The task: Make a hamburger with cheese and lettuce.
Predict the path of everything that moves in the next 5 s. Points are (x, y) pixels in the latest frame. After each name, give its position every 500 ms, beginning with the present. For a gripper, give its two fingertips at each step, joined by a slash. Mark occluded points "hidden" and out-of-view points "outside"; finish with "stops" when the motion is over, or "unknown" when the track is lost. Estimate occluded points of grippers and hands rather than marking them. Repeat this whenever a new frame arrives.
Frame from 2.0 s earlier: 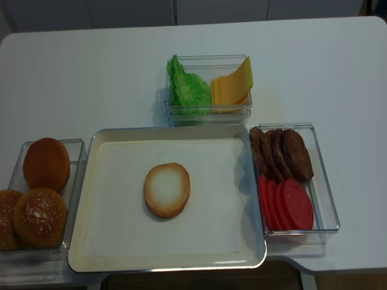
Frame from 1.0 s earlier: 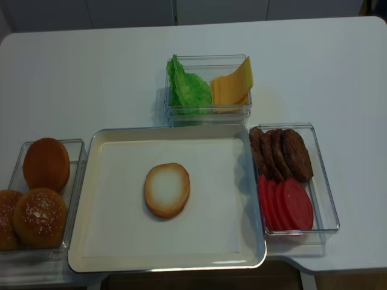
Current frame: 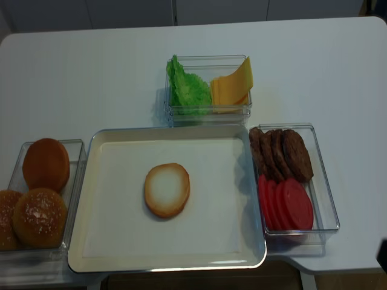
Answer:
green lettuce leaf: (179, 83) (179, 83) (179, 83) (179, 83) (179, 83) (179, 83) (178, 83) (178, 83) (178, 74) (180, 58) (183, 50)
black robot gripper: outside outside (207, 23)/(209, 14) (185, 39)/(187, 30) (175, 64)/(179, 54) (174, 74)/(177, 62) (176, 73)/(177, 60) (178, 71)/(176, 58) (176, 59)/(175, 45) (177, 41)/(178, 30) (180, 31)/(181, 22)

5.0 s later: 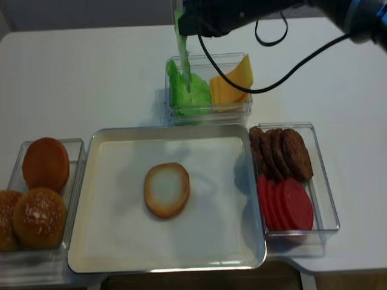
green lettuce leaf: (183, 50) (195, 91) (185, 147) (180, 149) (187, 156) (184, 157) (180, 160) (177, 169) (176, 171) (176, 172) (176, 175)
black robot gripper: (180, 31)/(181, 22) (191, 71)/(192, 61) (181, 128)/(182, 118) (178, 140)/(177, 129) (180, 152)/(178, 142) (175, 148)/(174, 138) (171, 147)/(168, 135) (165, 158)/(163, 145) (164, 161)/(163, 147) (163, 162)/(162, 149) (162, 164)/(161, 151)

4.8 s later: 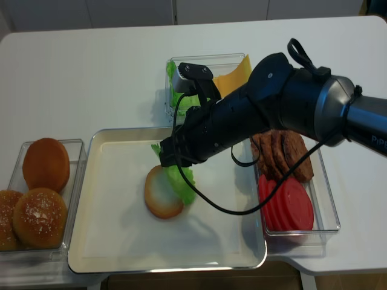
green lettuce leaf: (176, 174) (176, 177) (176, 179) (172, 183) (167, 190) stops
black robot gripper: (163, 164)/(161, 150) (162, 165)/(161, 152) (161, 167)/(160, 154) (158, 169)/(159, 154) (155, 170)/(160, 154) (179, 162)/(184, 145) (239, 150)/(237, 132) (298, 137)/(290, 118) (349, 127)/(340, 109) (372, 123)/(368, 106) outside

